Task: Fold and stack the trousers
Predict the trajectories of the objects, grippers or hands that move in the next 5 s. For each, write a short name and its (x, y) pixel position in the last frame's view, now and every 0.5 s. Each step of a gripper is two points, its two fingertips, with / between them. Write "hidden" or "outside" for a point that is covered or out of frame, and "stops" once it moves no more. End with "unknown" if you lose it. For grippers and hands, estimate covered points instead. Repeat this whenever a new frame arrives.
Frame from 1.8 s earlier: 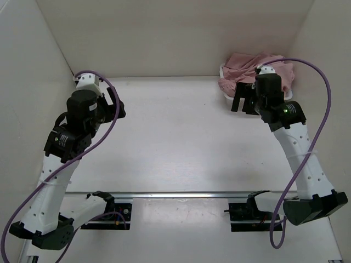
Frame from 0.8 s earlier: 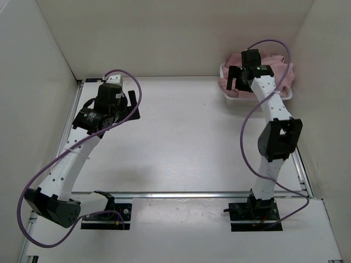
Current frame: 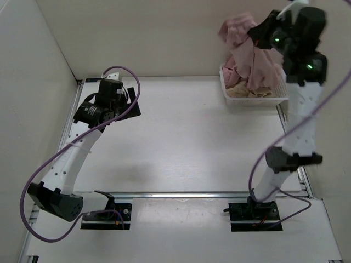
pink trousers: (250, 58) (205, 121) (201, 131) (199, 136) (199, 136) (208, 134) (213, 135) (213, 135) (212, 135) (197, 120) (185, 117)
robot's left gripper: (118, 115)/(138, 110) (95, 112)/(114, 102) (135, 141)/(152, 137) (139, 170)/(152, 165) (127, 162)/(142, 151) (130, 149)/(145, 140) (163, 132)/(180, 127) (174, 123)/(190, 119) (184, 125)/(184, 125) (145, 89)/(145, 89) (91, 78)/(91, 78)
robot's right gripper: (248, 31)/(248, 31) (217, 102)/(231, 97) (215, 147)/(229, 150) (187, 151)/(195, 150) (168, 156)/(176, 154) (230, 139)/(230, 139) (240, 145)/(240, 145) (203, 158)/(219, 164) (214, 159)/(214, 159) (230, 112)/(230, 112) (257, 67)/(257, 67)

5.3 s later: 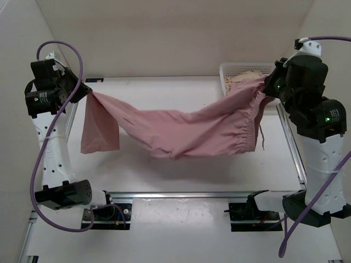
pink trousers: (184, 127) (183, 135) (183, 136) (183, 136) (183, 134) (183, 131) (184, 131) (183, 131) (190, 126) (201, 122) (204, 123)
robot's left gripper: (91, 89)/(91, 89) (89, 102)/(103, 91) (97, 143)/(109, 130) (105, 140)/(116, 126) (113, 124)/(113, 124) (99, 119)/(108, 109) (95, 155)/(105, 141) (98, 147)/(98, 147) (60, 84)/(60, 83) (80, 123)/(80, 123) (111, 123)/(121, 113)
robot's right gripper: (267, 78)/(267, 78) (242, 97)/(257, 102) (235, 152)/(248, 163) (234, 149)/(243, 163) (236, 156)/(236, 156) (246, 137)/(246, 137) (249, 141)/(249, 141) (251, 140)/(251, 140) (281, 100)/(281, 100) (273, 140)/(273, 140) (273, 140)/(273, 140)

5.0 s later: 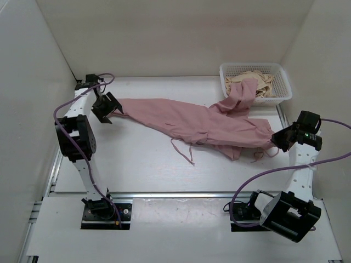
pink trousers: (204, 123) (204, 123) (203, 123) (193, 114) (183, 121) (178, 129) (184, 128) (198, 125) (196, 124) (196, 124) (185, 113)
robot's left gripper: (111, 122)/(121, 113) (115, 118)/(122, 111) (117, 108)/(117, 108) (90, 81)/(90, 81) (55, 86)/(55, 86) (43, 91)/(43, 91) (92, 64)/(92, 64) (134, 98)/(134, 98) (184, 155)/(201, 154) (208, 155)/(208, 155) (184, 103)/(184, 103)
robot's right gripper: (273, 140)/(273, 140) (271, 140)/(271, 140) (271, 139)/(271, 139) (276, 123)/(276, 123) (277, 118)/(277, 118) (295, 131)/(295, 131) (282, 109)/(282, 109) (264, 126)/(265, 127) (248, 149)/(255, 158) (249, 148)/(249, 148) (269, 105)/(269, 105)

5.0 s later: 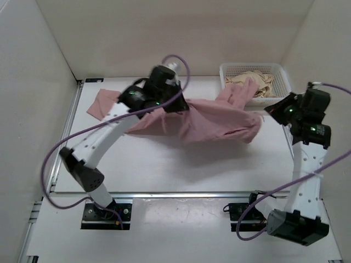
pink trousers: (186, 113) (164, 120) (169, 132) (174, 131) (174, 131) (180, 127) (181, 124) (174, 126) (167, 129) (165, 129) (156, 128)
robot's left gripper: (188, 108)/(188, 108) (180, 83)/(180, 83) (188, 94)/(205, 92) (160, 125)/(162, 125) (158, 155)/(175, 156) (164, 160)/(164, 160) (139, 118)/(139, 118) (124, 122)/(124, 122) (104, 118)/(104, 118) (101, 118)/(101, 118) (90, 115)/(90, 115)
robot's right gripper: (266, 108)/(266, 108) (256, 97)/(257, 98) (226, 139)/(239, 145) (217, 160)/(223, 162) (209, 156)/(222, 163) (211, 142)/(211, 142) (230, 87)/(230, 87) (221, 126)/(227, 128) (225, 134)/(236, 147) (223, 109)/(230, 123) (225, 113)/(225, 113)

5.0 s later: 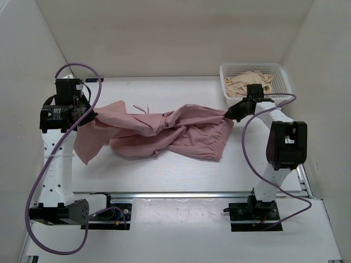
pink trousers: (156, 131) (163, 108) (167, 134) (167, 134) (165, 135) (167, 136) (182, 142) (184, 140) (182, 132) (179, 138) (179, 138)
robot's left gripper: (91, 116)/(91, 116) (66, 81)/(66, 81) (74, 150)/(86, 133) (85, 154)/(98, 138) (93, 158)/(103, 143) (89, 156)/(99, 141) (89, 160)/(99, 145) (99, 151)/(99, 151) (70, 111)/(71, 109) (76, 134)/(82, 128) (91, 162)/(99, 153)
robot's right gripper: (224, 115)/(224, 115) (246, 72)/(246, 72) (260, 146)/(270, 161) (231, 153)/(243, 165) (229, 154)/(237, 164) (262, 137)/(262, 137) (269, 142)/(269, 142) (268, 141)/(268, 141) (267, 140)/(267, 140) (267, 142)/(267, 142) (266, 143)/(266, 143)

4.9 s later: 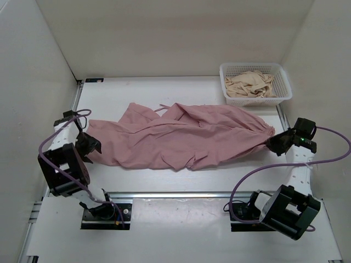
pink trousers: (179, 138) (179, 138) (179, 138) (179, 138) (178, 137) (178, 134) (180, 141) (181, 144) (181, 144) (176, 140) (169, 139)
robot's left gripper: (92, 162)/(100, 153) (88, 162)/(96, 153) (79, 156)/(90, 143) (78, 156)/(90, 144) (82, 150)/(82, 150) (61, 127)/(61, 127) (66, 135)/(79, 121) (119, 96)/(135, 92) (134, 112)/(135, 112) (110, 85)/(110, 85) (105, 77)/(105, 77)
robot's right gripper: (266, 144)/(266, 144) (266, 143)/(266, 143) (266, 142)/(266, 142) (265, 144)/(265, 144) (265, 144)/(265, 144) (268, 140)/(268, 140) (270, 141)/(279, 158) (270, 121)/(270, 121) (260, 118)/(268, 126) (254, 121)/(264, 132) (250, 128)/(260, 138)

